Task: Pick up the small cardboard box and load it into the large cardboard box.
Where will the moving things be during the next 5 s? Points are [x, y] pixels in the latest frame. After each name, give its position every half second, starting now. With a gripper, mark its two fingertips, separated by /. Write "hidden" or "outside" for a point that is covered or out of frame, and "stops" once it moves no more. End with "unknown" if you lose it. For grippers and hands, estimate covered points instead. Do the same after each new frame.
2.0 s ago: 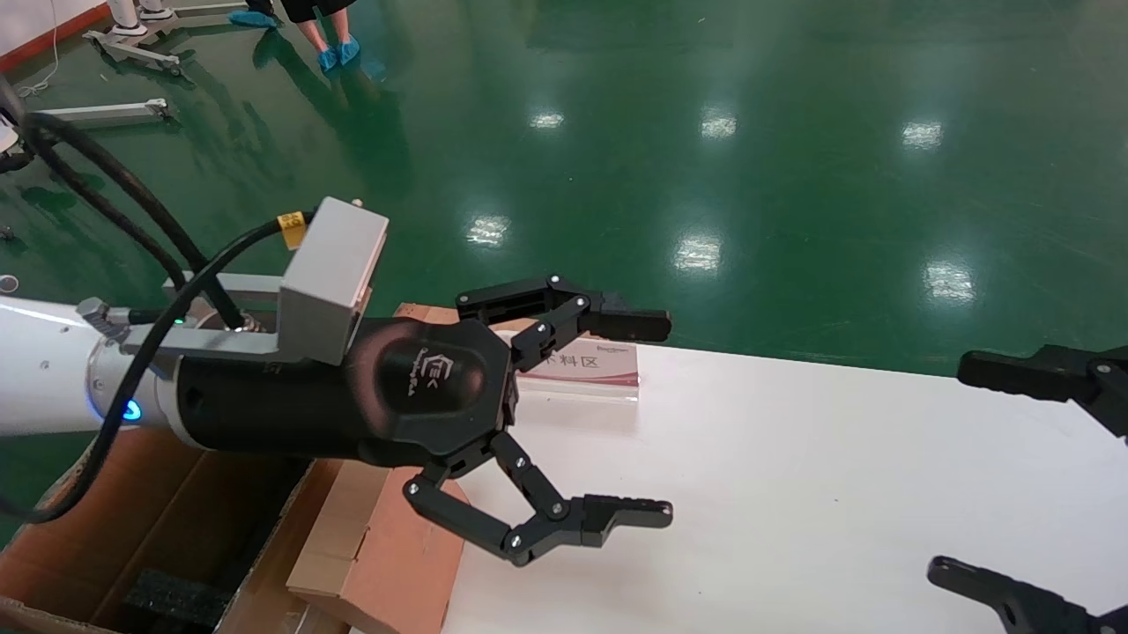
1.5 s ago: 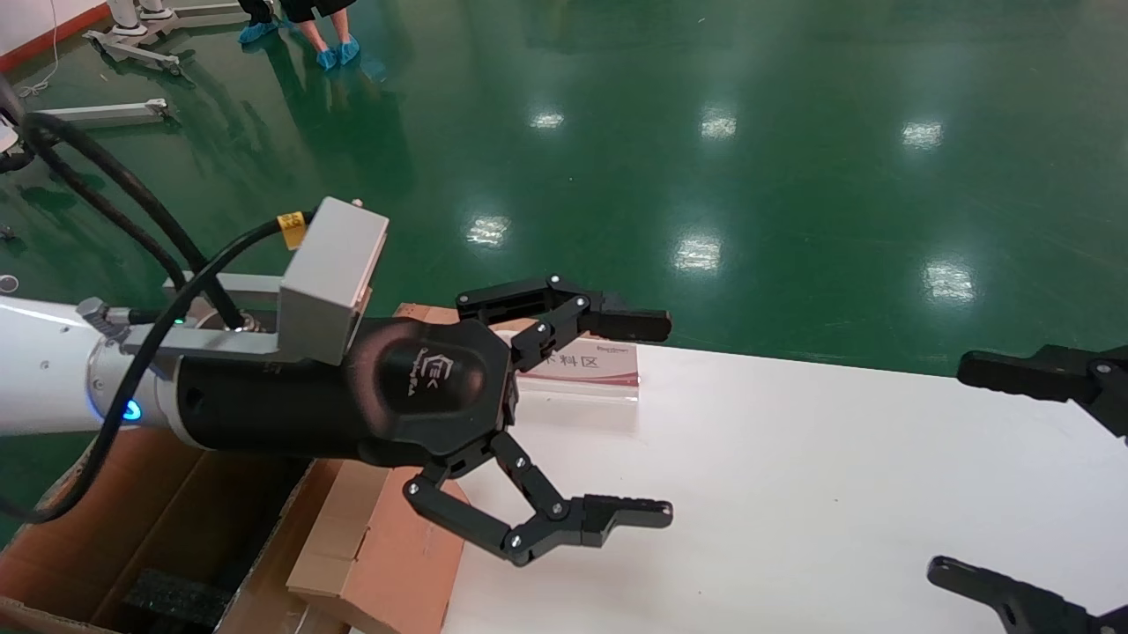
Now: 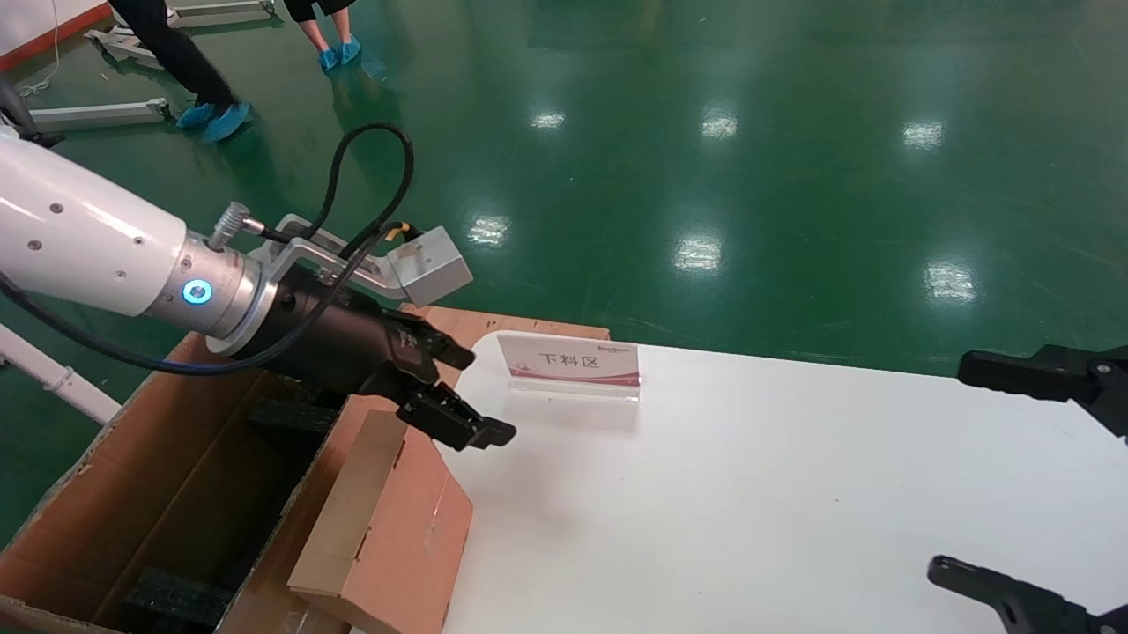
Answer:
small cardboard box: [381, 527] [381, 527] [381, 527] [381, 527] [381, 527] [381, 527] [381, 517] [382, 492] [384, 468] [352, 376] [270, 228]
robot's left gripper: [508, 410]/[481, 346] [457, 398]/[422, 344] [428, 436]/[388, 386] [417, 473]/[373, 423] [411, 504]/[367, 453] [406, 514]/[363, 462] [407, 513]/[365, 463] [403, 508]/[372, 471] [406, 481]/[392, 464] [416, 315]/[411, 310] [300, 207]/[295, 202]
robot's right gripper: outside/[1120, 427] outside/[1120, 427] outside/[1120, 427] outside/[1120, 427] outside/[1120, 427] outside/[1121, 427] outside/[1115, 429] [1083, 606]/[1087, 446] [1056, 546]/[1059, 481] [1052, 519]/[1053, 503] [1052, 516]/[1052, 505]

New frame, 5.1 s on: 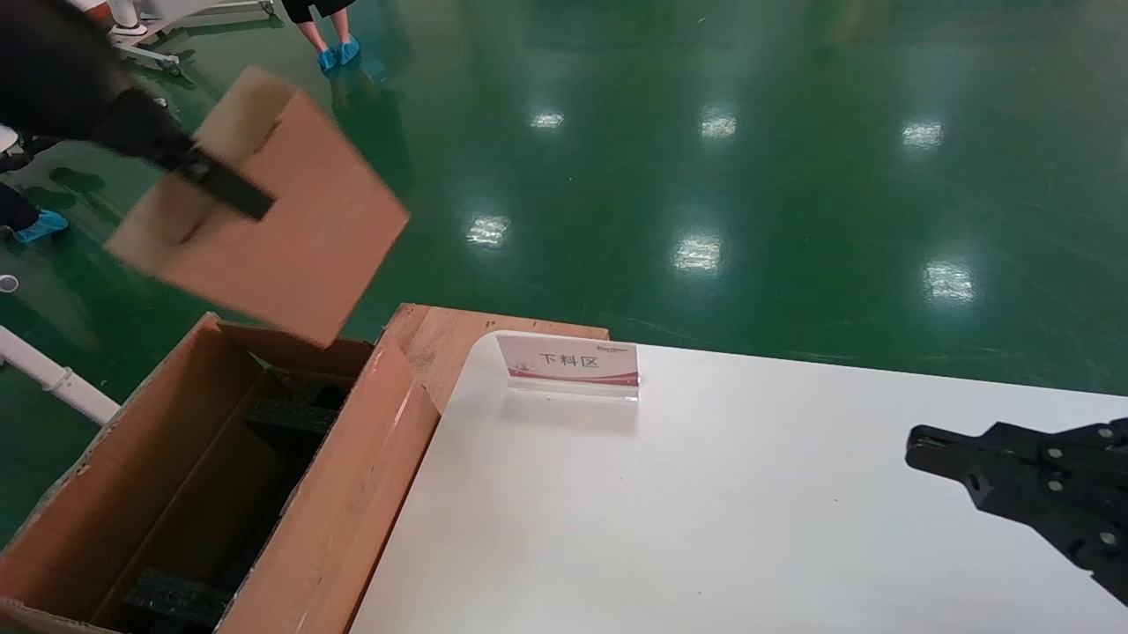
small cardboard box: [259, 208] [146, 320] [122, 413] [139, 450] [145, 457] [137, 459] [129, 461] [137, 473] [145, 485] [159, 492] [209, 508]
robot's left gripper: [281, 213]/[276, 208] [172, 311]/[167, 307] [147, 392]/[143, 389] [183, 420]/[179, 418] [172, 434]/[168, 432] [159, 434]/[155, 431] [152, 432]/[148, 429] [153, 442]/[149, 440] [151, 454]/[147, 452] [152, 456]/[144, 451] [158, 461]/[133, 446]
robot's right gripper: [1052, 516]/[1052, 505] [1052, 517]/[1053, 505] [1054, 538]/[1057, 487] [1077, 596]/[1082, 451] outside/[1111, 431] outside/[1121, 426] stops

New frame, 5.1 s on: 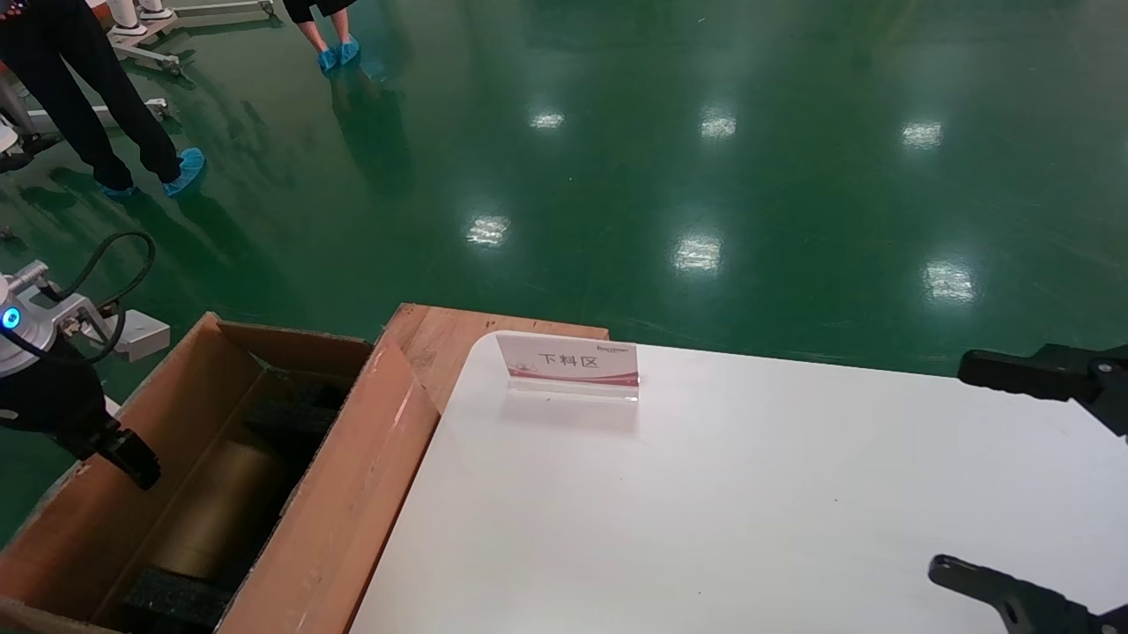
small cardboard box: [222, 512] [247, 512] stops
robot's left gripper: [161, 462]/[130, 443] [225, 393]/[187, 356] [323, 295]/[289, 241] [399, 290]/[369, 229] [528, 348]/[509, 275] [637, 414]/[623, 317] [686, 463]/[677, 329] [642, 479]/[637, 314] [646, 480]/[641, 316] stops

